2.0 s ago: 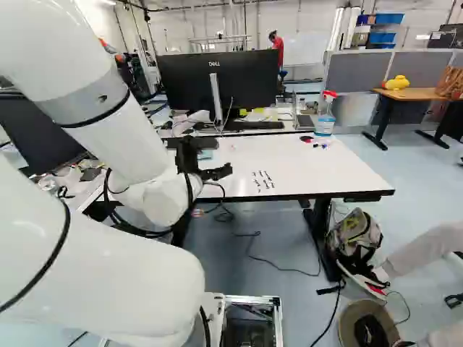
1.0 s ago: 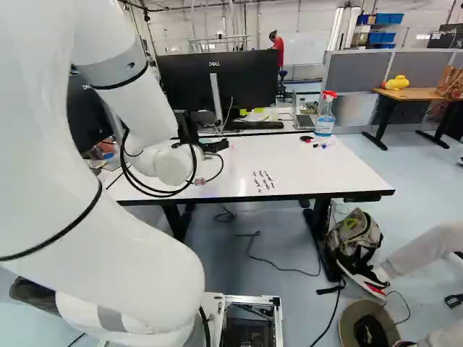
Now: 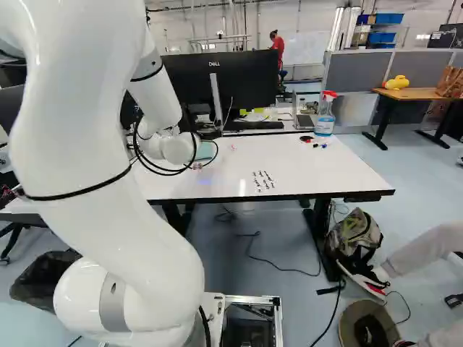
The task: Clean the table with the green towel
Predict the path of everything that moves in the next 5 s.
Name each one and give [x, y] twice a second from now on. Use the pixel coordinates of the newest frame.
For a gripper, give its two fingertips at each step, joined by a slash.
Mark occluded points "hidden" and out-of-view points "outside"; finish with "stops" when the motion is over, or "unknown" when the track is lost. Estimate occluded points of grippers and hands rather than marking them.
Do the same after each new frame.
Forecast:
green towel: [195, 150] [195, 150] [195, 150] [195, 150] [195, 150] [195, 150] [194, 150] [193, 150] [195, 147] [200, 142] [205, 139]
robot's right gripper: [192, 135]/[219, 133] [189, 135]/[215, 132] [187, 138]/[211, 136] [186, 144]/[210, 141] [187, 150]/[211, 148] [187, 153]/[211, 150] [191, 153]/[207, 151] [198, 152]/[201, 152] [200, 147]/[202, 147] [204, 139]/[206, 139] [208, 135]/[210, 134]

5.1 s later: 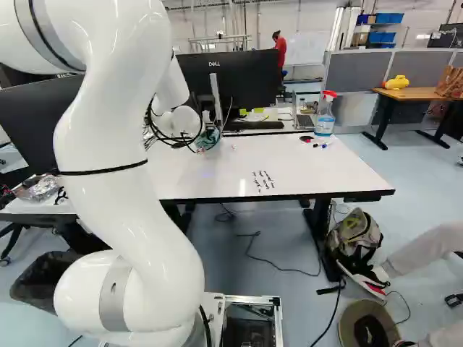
green towel: [206, 139] [215, 140] [223, 141] [227, 143] [228, 147] [229, 148] [229, 148] [230, 148] [232, 147] [236, 145] [235, 143]
robot's right gripper: [209, 135]/[212, 135] [218, 135]/[221, 135] [228, 135]/[230, 135] [231, 136]/[233, 136] [231, 143]/[234, 143] [231, 146]/[234, 146] [231, 149]/[234, 149] [231, 151]/[234, 151] [235, 149]/[238, 149] [242, 145]/[244, 145] [239, 142]/[242, 142]

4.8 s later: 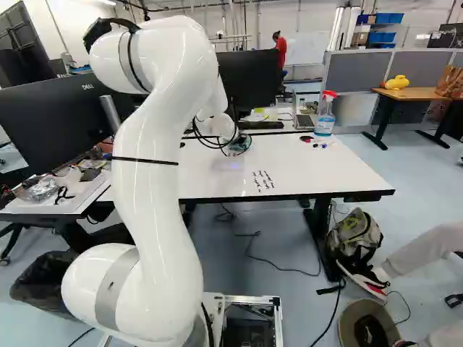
green towel: [237, 143] [232, 143] [228, 144] [225, 147] [225, 150] [224, 153] [232, 150] [234, 147] [235, 144] [229, 142] [224, 142]
robot's right gripper: [242, 143]/[244, 143] [235, 143]/[237, 143] [228, 147]/[230, 147] [222, 151]/[224, 151] [220, 155]/[222, 155] [229, 155]/[231, 155] [237, 152]/[240, 152] [242, 148]/[244, 148] [240, 144]/[243, 144] [233, 143]/[235, 143] [225, 144]/[227, 144]

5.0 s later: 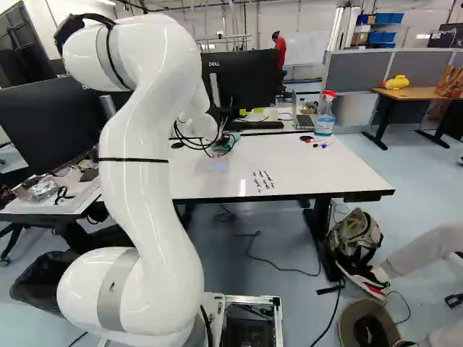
green towel: [224, 142] [218, 147] [217, 150] [214, 149] [208, 147] [198, 152] [194, 156] [193, 159] [194, 158] [199, 154] [204, 149]
robot's right gripper: [225, 144]/[227, 144] [220, 148]/[222, 148] [219, 152]/[221, 152] [217, 149]/[220, 149] [208, 144]/[210, 144] [199, 148]/[201, 147] [194, 152]/[197, 152] [194, 156]/[197, 156] [194, 156]/[197, 156] [196, 151]/[199, 151] [203, 144]/[206, 144]

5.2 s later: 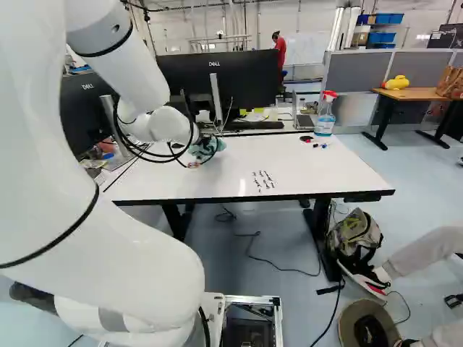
green towel: [206, 147] [218, 147] [229, 147] [240, 147] [250, 145] [260, 142] [257, 153] [251, 161] [241, 167] [238, 171] [244, 171]
robot's right gripper: [207, 143]/[210, 143] [218, 143]/[221, 143] [229, 143]/[232, 143] [241, 143]/[244, 143] [252, 142]/[256, 142] [261, 138]/[264, 138] [260, 147]/[263, 148] [251, 156]/[254, 158] [241, 164]/[244, 166] [234, 170]/[236, 172] [245, 170]/[248, 173]

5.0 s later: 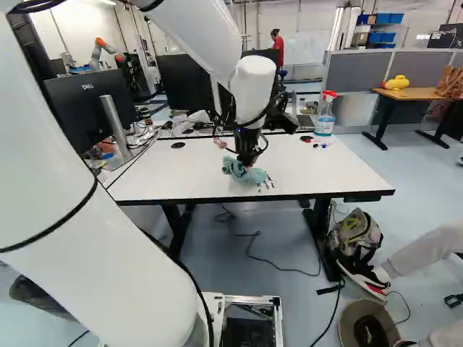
green towel: [244, 171] [249, 174] [253, 177] [255, 178] [255, 178] [261, 179] [263, 174] [265, 169] [266, 165] [261, 166] [257, 168]
robot's right gripper: [245, 170]/[248, 173] [253, 171]/[255, 174] [257, 178]/[259, 181] [260, 181]/[262, 184] [262, 182]/[264, 185] [273, 185]/[275, 188] [281, 179]/[283, 182] [279, 172]/[281, 174] [272, 166]/[274, 168] [261, 167]/[263, 170] [252, 172]/[254, 175]

